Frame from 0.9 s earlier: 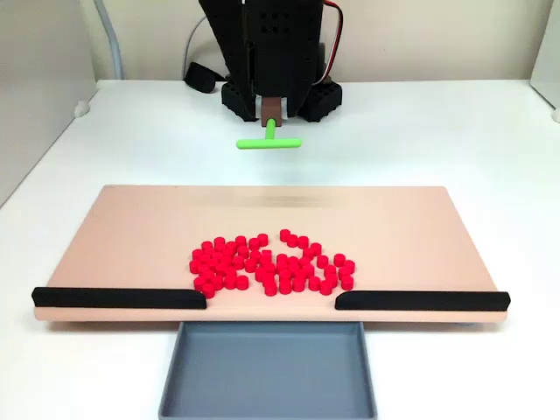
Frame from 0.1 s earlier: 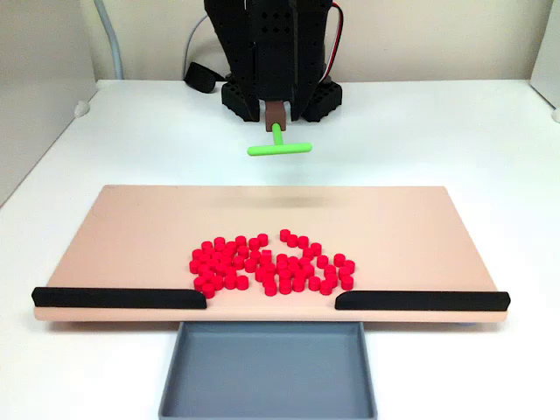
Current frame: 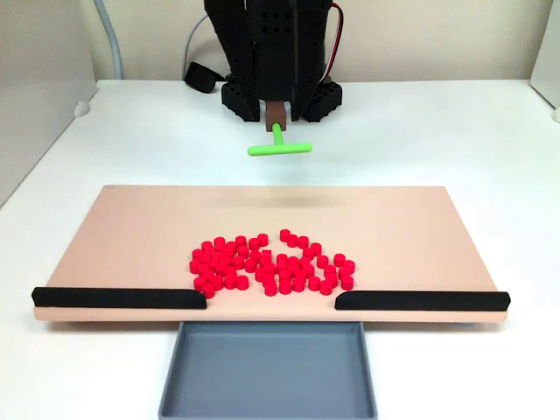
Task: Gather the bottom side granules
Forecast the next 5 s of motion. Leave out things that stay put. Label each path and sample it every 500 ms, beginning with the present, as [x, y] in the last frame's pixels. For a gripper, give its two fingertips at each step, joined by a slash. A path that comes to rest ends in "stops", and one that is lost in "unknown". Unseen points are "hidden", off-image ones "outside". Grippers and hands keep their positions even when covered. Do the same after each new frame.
green T-shaped pusher with brown handle: [278, 133] [278, 134] [278, 138] [277, 146] [275, 153] [274, 163] [275, 176] [275, 190] [275, 199] [274, 202] [273, 210]
gripper: [265, 120]/[278, 120] [265, 121]/[278, 121] [265, 124]/[277, 124] [263, 127]/[277, 127] [260, 129]/[272, 129] [266, 161]/[279, 161] [266, 176]/[279, 176] [266, 183]/[279, 183] [266, 190]/[278, 191] [264, 196]/[276, 197] [261, 208]/[273, 209]

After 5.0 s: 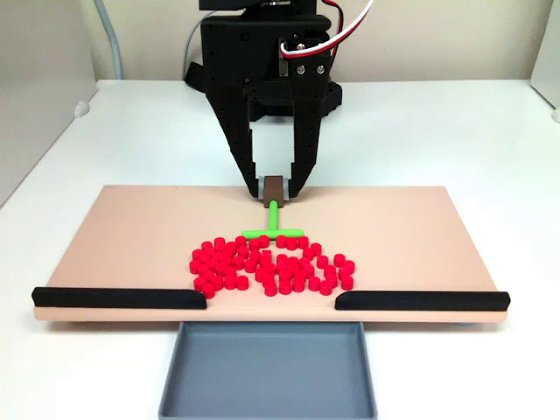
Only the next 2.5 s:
green T-shaped pusher with brown handle: [273, 210] [272, 219] [272, 224] [275, 212] [275, 163] [267, 149]
gripper: [261, 208]/[273, 209] [260, 220]/[272, 220] [259, 227]/[273, 228] [269, 209]/[283, 209] [266, 146]/[278, 147] [258, 137]/[271, 137]

